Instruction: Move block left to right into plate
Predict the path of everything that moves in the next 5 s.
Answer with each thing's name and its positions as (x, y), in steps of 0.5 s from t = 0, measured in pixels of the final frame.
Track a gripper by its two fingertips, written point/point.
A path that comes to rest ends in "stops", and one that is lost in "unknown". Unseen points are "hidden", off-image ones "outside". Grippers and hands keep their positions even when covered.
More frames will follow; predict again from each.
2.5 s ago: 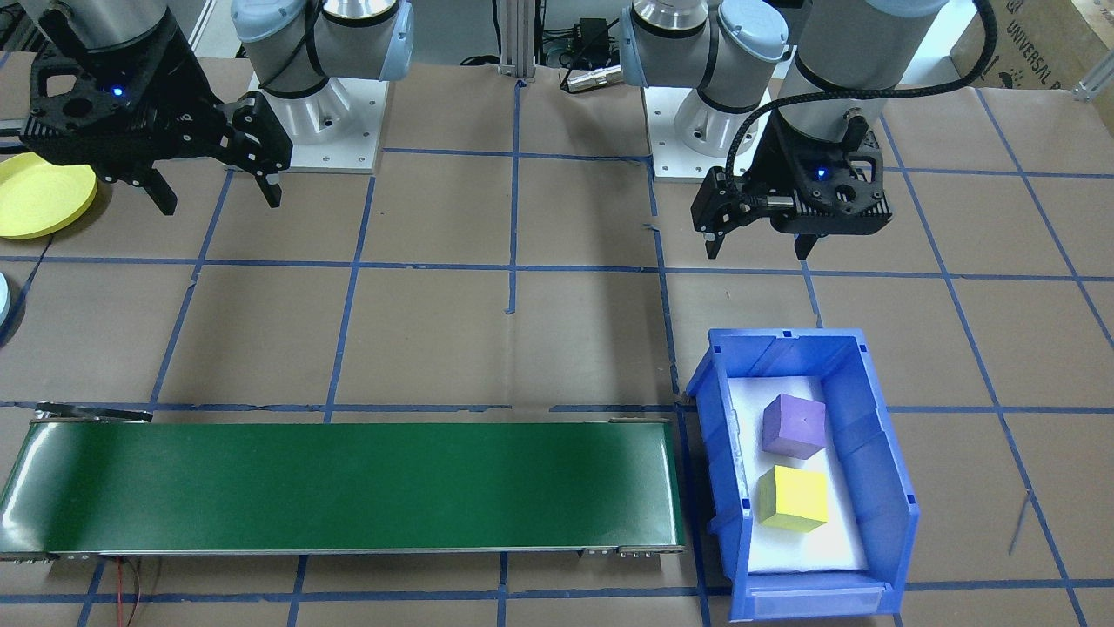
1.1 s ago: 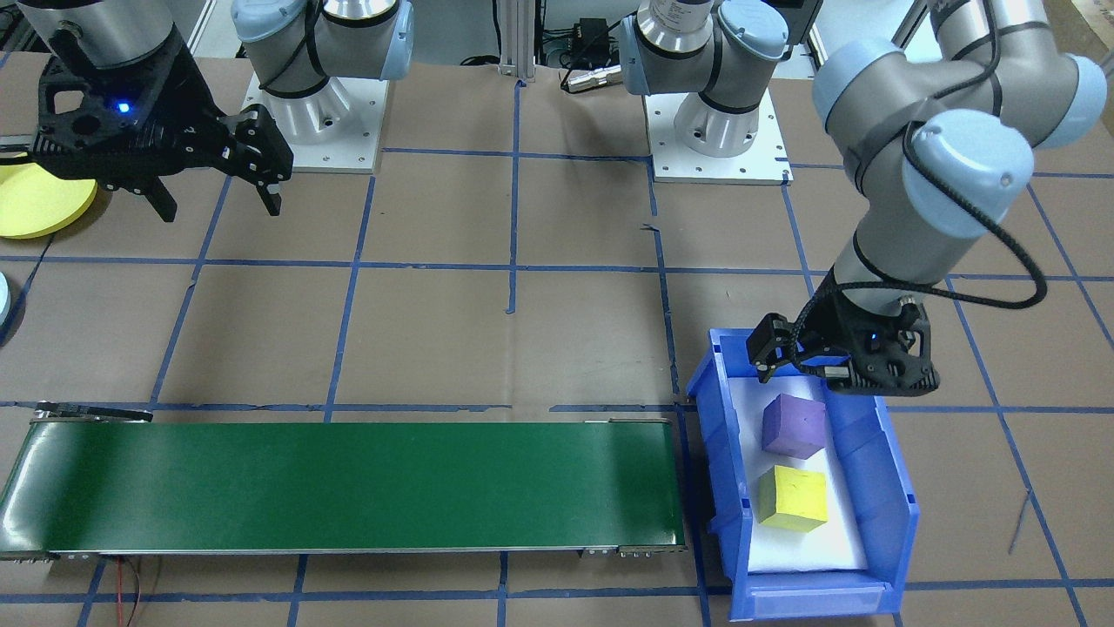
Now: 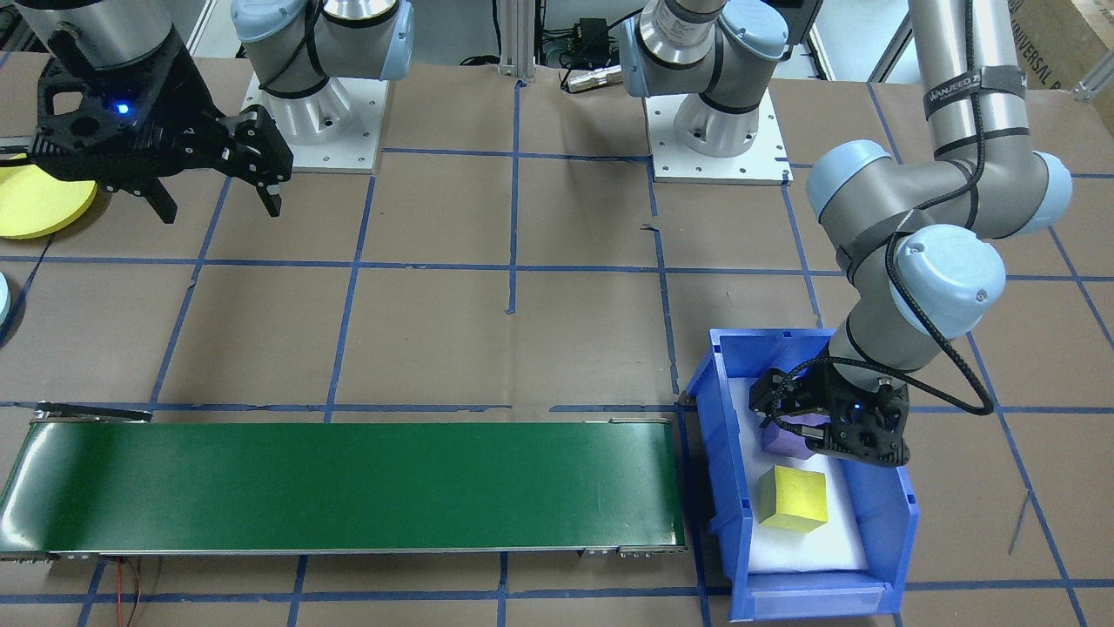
purple block: (794, 425) (794, 425) (794, 425) (794, 426) (798, 427) (806, 428) (808, 429) (733, 442) (659, 455) (613, 469) (589, 477)
right gripper: (764, 428)/(835, 446) (761, 428)/(829, 444) (758, 428)/(823, 443) (762, 428)/(824, 442) (771, 427)/(830, 441) (782, 425)/(838, 438) (787, 424)/(841, 436) (712, 436)/(766, 444) (636, 447)/(692, 452) (593, 455)/(656, 459) (624, 459)/(704, 462)

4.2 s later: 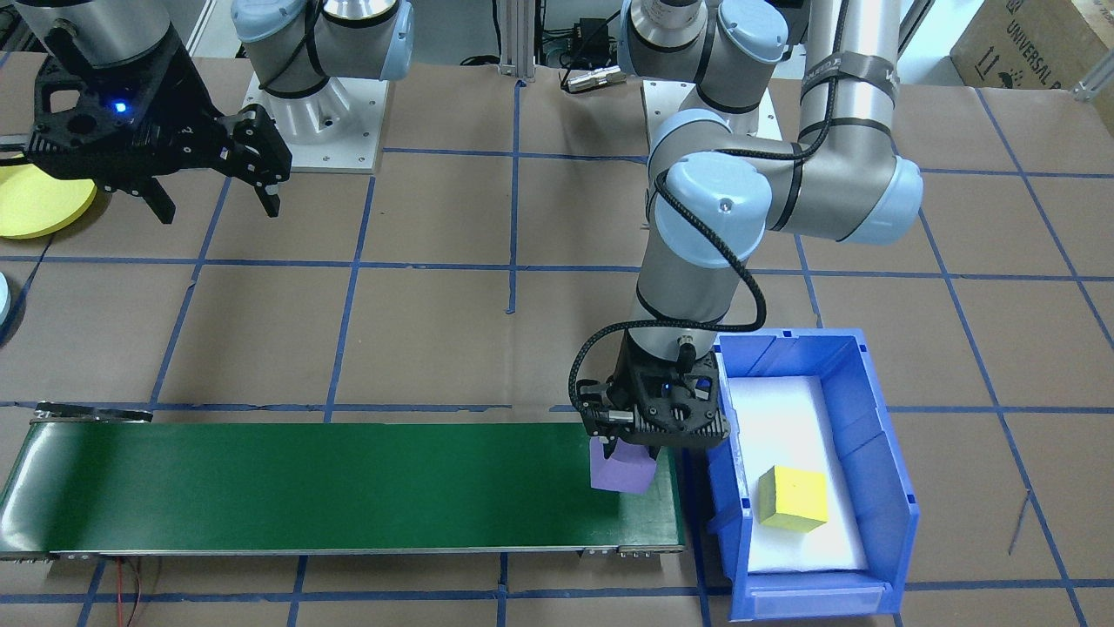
purple block: (623, 462) (603, 475) (575, 477) (547, 477) (519, 477) (490, 477) (462, 478) (433, 479) (405, 479) (376, 479) (350, 479)
yellow block: (792, 498) (792, 498) (792, 498) (792, 498) (792, 498) (794, 498) (804, 499) (814, 500) (739, 481) (666, 466) (612, 470)
right gripper: (601, 453)/(656, 456) (587, 457)/(656, 461) (672, 461)/(762, 463) (756, 470)/(843, 479) (777, 481)/(854, 497) (766, 489)/(837, 508) (777, 489)/(844, 503) (788, 489)/(851, 498) (716, 469)/(778, 471) (648, 452)/(712, 450) (607, 446)/(684, 451)

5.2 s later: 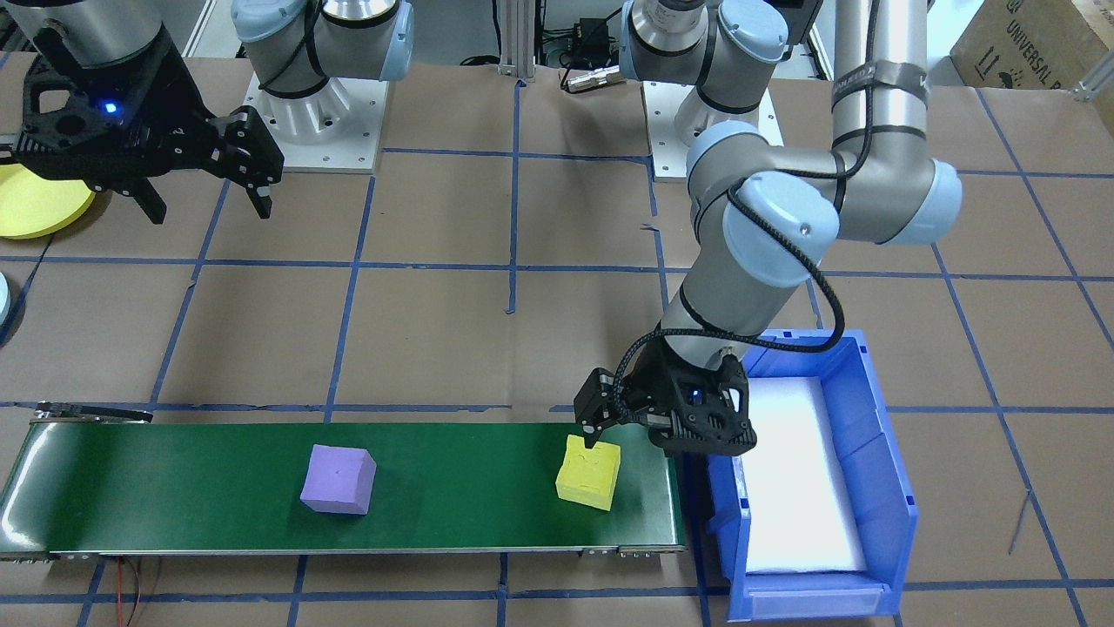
purple block: (338, 479) (308, 479) (278, 479) (248, 480) (217, 480) (187, 481) (158, 481) hidden hidden hidden hidden
yellow block: (588, 472) (561, 473) (534, 474) (505, 474) (475, 474) (446, 474) (418, 474) (389, 474) (359, 475) (328, 475) (299, 475)
left gripper: (157, 223)/(265, 216) (79, 283)/(162, 273) (4, 342)/(62, 330) (36, 391)/(91, 378) (67, 439)/(120, 426) (98, 487)/(149, 473) (128, 500)/(177, 483) outside outside outside outside
right gripper: (588, 444)/(672, 451) (655, 343)/(740, 343) (721, 244)/(806, 237) (719, 246)/(804, 239) (717, 248)/(801, 241) (716, 251)/(799, 244) stops

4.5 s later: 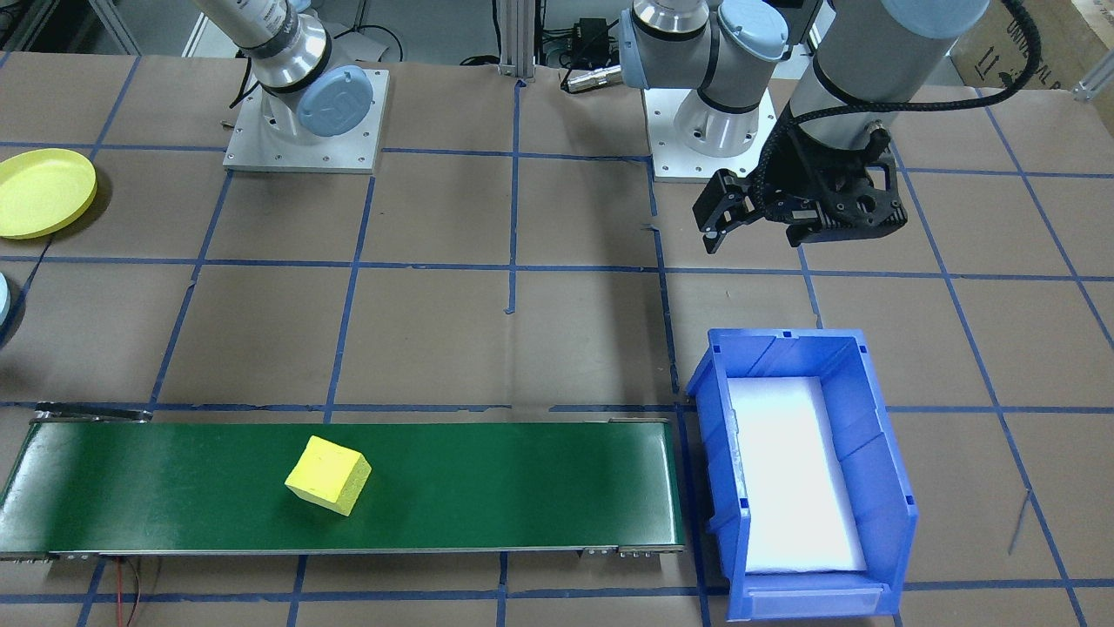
yellow block: (327, 475) (298, 475) (269, 475) (239, 475) (209, 475) (183, 475) (157, 475) (114, 435) (52, 354) (19, 288) (12, 237)
left gripper: outside outside outside outside (42, 493)/(96, 486) (69, 496)/(121, 493) (104, 500)/(154, 502) (92, 458)/(139, 464) (32, 372)/(75, 380) (3, 301)/(40, 311) (2, 244)/(30, 257)

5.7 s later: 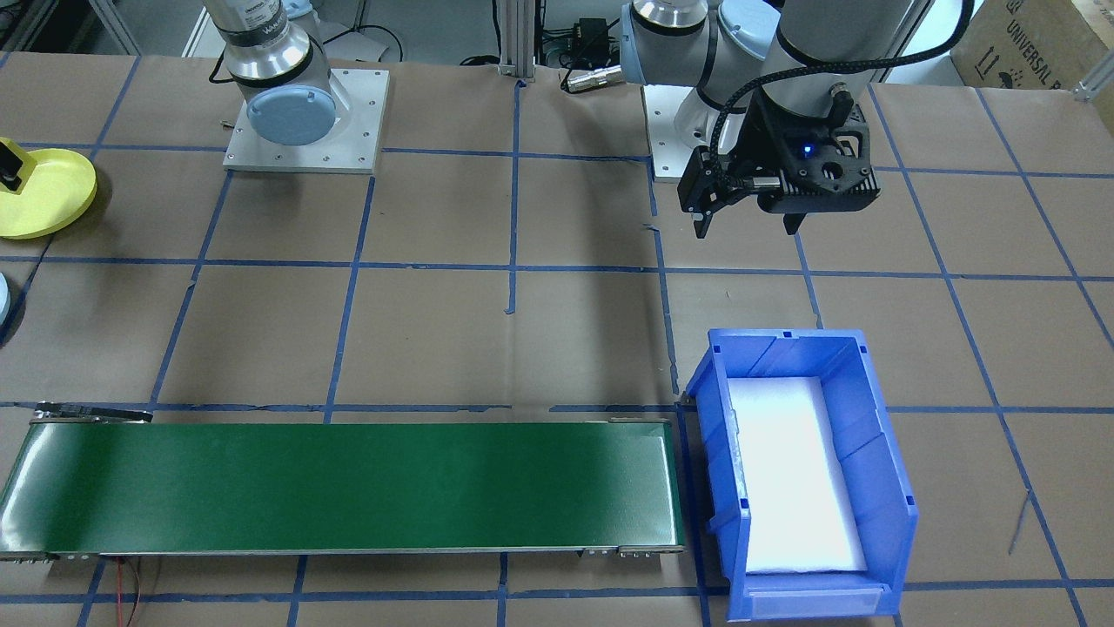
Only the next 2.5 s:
yellow block: (3, 171) (11, 194) (12, 197) hidden hidden hidden
left gripper: (0, 171)/(17, 186) (0, 171)/(22, 182) outside outside outside (136, 253)/(245, 249)

